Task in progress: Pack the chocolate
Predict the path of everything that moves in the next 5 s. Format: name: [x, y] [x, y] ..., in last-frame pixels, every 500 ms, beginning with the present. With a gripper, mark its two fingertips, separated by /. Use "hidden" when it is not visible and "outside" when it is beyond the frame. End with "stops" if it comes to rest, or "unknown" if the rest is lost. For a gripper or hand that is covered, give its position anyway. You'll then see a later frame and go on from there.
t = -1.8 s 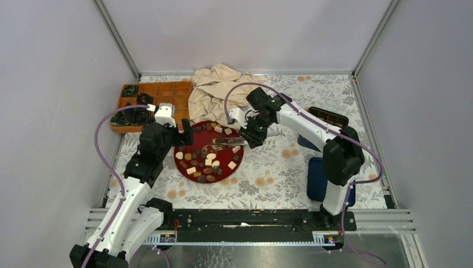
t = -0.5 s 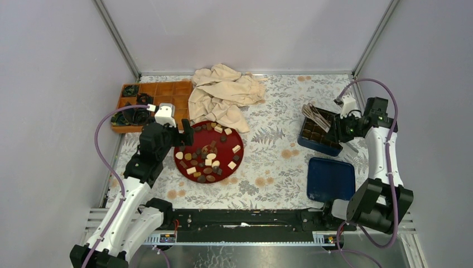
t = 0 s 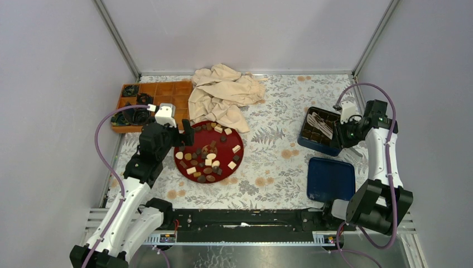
metal tongs with white handle: [334, 134] [333, 138] [333, 138] [332, 138] [320, 132] [282, 139] [258, 145] [245, 146] [238, 148] [235, 149] [234, 150]
robot's right gripper: [331, 145]/[337, 143] [330, 148]/[335, 146] [330, 148]/[335, 146] [329, 148]/[335, 146] [320, 141]/[323, 138] [285, 146]/[286, 140] [260, 152]/[260, 146] [252, 152]/[253, 146] [249, 155]/[249, 149] [246, 155]/[246, 149] [241, 157]/[242, 150]

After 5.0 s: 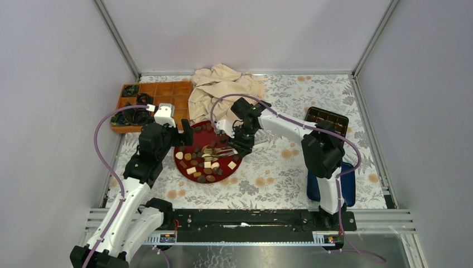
metal tongs with white handle: [234, 150] [234, 150] [258, 136] [286, 136] [308, 138] [330, 140] [333, 141] [333, 141] [333, 139] [326, 135] [301, 134]
oval white chocolate: [207, 158] [207, 157] [225, 137] [255, 131] [279, 131] [303, 132] [307, 133] [307, 134] [305, 137] [305, 137] hidden
robot's right gripper: [242, 156]/[242, 150] [242, 156]/[242, 151] [263, 144]/[264, 139] [320, 139]/[324, 135] [336, 148]/[340, 145] [337, 151]/[341, 149] [337, 152]/[341, 150] [336, 152]/[340, 150] [337, 151]/[342, 148] [332, 144]/[335, 141] [303, 143]/[305, 138]

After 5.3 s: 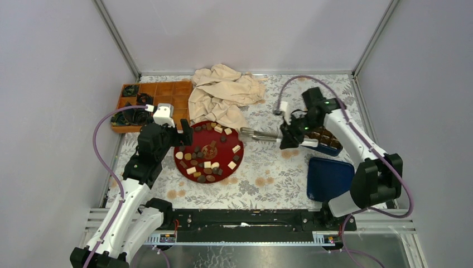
metal tongs with white handle: [278, 138] [260, 140] [242, 139] [235, 135] [236, 133] [235, 133] [234, 133] [254, 133] [312, 127] [335, 126] [344, 127]
brown chocolate: [209, 127] [209, 127] [209, 127] [209, 127] [209, 127] [209, 127] [209, 131] [221, 131] [281, 113] [309, 108] [320, 110]
robot's right gripper: [280, 147]/[282, 142] [257, 148]/[258, 143] [246, 149]/[247, 144] [239, 142]/[240, 139] [241, 141]/[243, 136] [240, 142]/[243, 135] [239, 141]/[241, 136] [253, 142]/[254, 138] [311, 135]/[314, 132] [343, 139]/[347, 137] [345, 140]/[349, 139]

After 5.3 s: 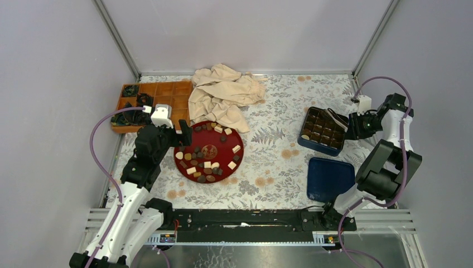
metal tongs with white handle: [350, 128] [346, 126] [341, 123] [330, 121] [289, 124] [262, 132] [252, 133] [251, 132] [249, 131] [248, 134] [248, 135]
robot's right gripper: [346, 137]/[350, 136] [345, 137]/[351, 135] [341, 133]/[346, 131] [326, 129]/[330, 127] [290, 132]/[292, 128] [265, 141]/[268, 136] [257, 141]/[260, 136] [254, 140]/[257, 134] [254, 140]/[257, 134] [253, 144]/[256, 138] [253, 145]/[255, 140]

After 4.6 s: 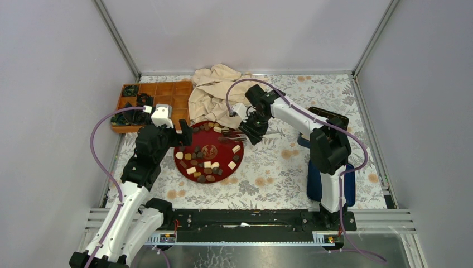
metal tongs with white handle: [248, 135] [248, 135] [254, 138] [284, 127] [334, 124] [344, 129] [345, 132] [346, 133] [343, 130] [319, 123] [278, 131]
dark square chocolate: [221, 138] [220, 138] [224, 139] [251, 120] [305, 111] [318, 115] [319, 117] [320, 119] [320, 119] [320, 119] hidden
robot's right gripper: [253, 144]/[256, 138] [253, 145]/[255, 140] [254, 148]/[256, 143] [283, 137]/[286, 133] [333, 134]/[337, 131] [344, 139]/[349, 137] [346, 141]/[351, 139] [345, 142]/[351, 140] [344, 140]/[350, 138] [318, 130]/[322, 126] [270, 142]/[271, 136]

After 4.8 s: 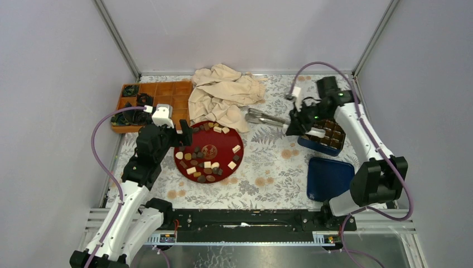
metal tongs with white handle: [285, 124] [264, 143] [250, 156] [246, 160] [245, 159] [252, 156] [259, 146] [316, 127] [347, 134] stops
brown square chocolate: [220, 172] [220, 172] [220, 172] [220, 172] [217, 170] [223, 164] [227, 147] [285, 115] [318, 118] [319, 121] [319, 123]
robot's right gripper: [286, 134]/[288, 128] [257, 156]/[257, 149] [259, 163]/[259, 156] [258, 166]/[256, 158] [257, 166]/[256, 159] [258, 163]/[257, 158] [263, 155]/[263, 151] [308, 136]/[311, 133] [344, 142]/[348, 140] [346, 147]/[350, 145] [345, 147]/[349, 145]

